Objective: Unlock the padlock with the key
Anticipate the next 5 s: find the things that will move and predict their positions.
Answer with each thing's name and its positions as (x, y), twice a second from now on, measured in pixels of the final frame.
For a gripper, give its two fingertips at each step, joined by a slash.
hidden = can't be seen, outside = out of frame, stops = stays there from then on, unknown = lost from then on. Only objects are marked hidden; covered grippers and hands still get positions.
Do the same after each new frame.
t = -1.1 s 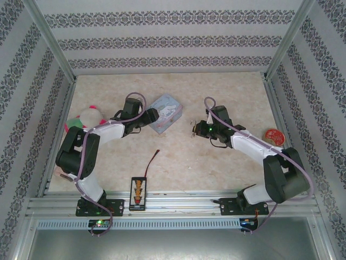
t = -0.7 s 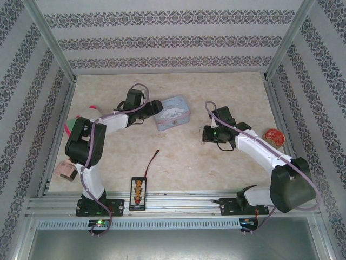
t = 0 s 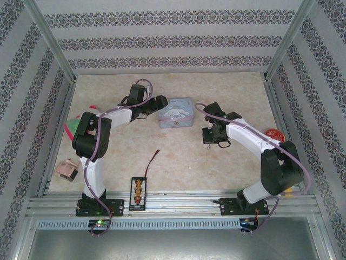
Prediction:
small black padlock with key: (208, 140) (210, 139) (212, 136) (213, 136) (214, 136) (213, 136) (212, 136) (209, 137) (206, 138) stops
robot's left gripper: (157, 107)/(167, 103) (143, 109)/(155, 102) (128, 113)/(142, 106) (119, 115)/(135, 108) (118, 115)/(134, 108) (119, 116)/(134, 110) (119, 118)/(134, 112) stops
robot's right gripper: (209, 140)/(210, 140) (210, 138)/(211, 138) (212, 136)/(213, 136) (214, 135)/(214, 135) (217, 134)/(217, 134) (217, 134)/(218, 134) (212, 135)/(215, 134) (208, 135)/(210, 134) (205, 136)/(208, 135) (201, 141)/(206, 139) (201, 133)/(212, 131)

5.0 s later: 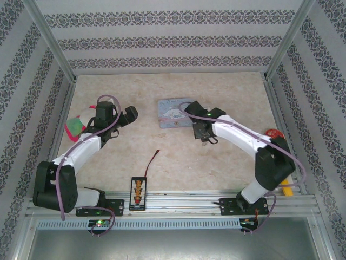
robot's left gripper: (119, 119)/(134, 112) (105, 118)/(123, 113) (93, 120)/(112, 116) (98, 117)/(117, 116) (102, 120)/(120, 121) (110, 122)/(127, 125) (106, 121)/(123, 123) stops
robot's right gripper: (201, 133)/(212, 131) (219, 124)/(240, 127) (230, 120)/(250, 124) (229, 121)/(249, 123) (232, 120)/(252, 122) (233, 120)/(252, 121) (227, 122)/(245, 122) (221, 118)/(239, 117) stops

